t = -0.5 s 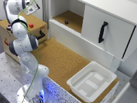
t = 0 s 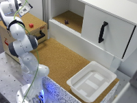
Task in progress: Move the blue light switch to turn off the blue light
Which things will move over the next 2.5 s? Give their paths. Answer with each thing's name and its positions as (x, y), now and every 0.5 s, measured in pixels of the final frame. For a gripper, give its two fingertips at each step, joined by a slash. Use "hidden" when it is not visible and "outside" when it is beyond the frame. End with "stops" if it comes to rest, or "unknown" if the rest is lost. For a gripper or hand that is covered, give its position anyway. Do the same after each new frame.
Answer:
gripper: (20, 15)/(13, 19) (15, 19)/(9, 22) (12, 22)/(10, 23) (12, 24)/(12, 24) (14, 25)/(14, 25) (14, 18)/(14, 18)

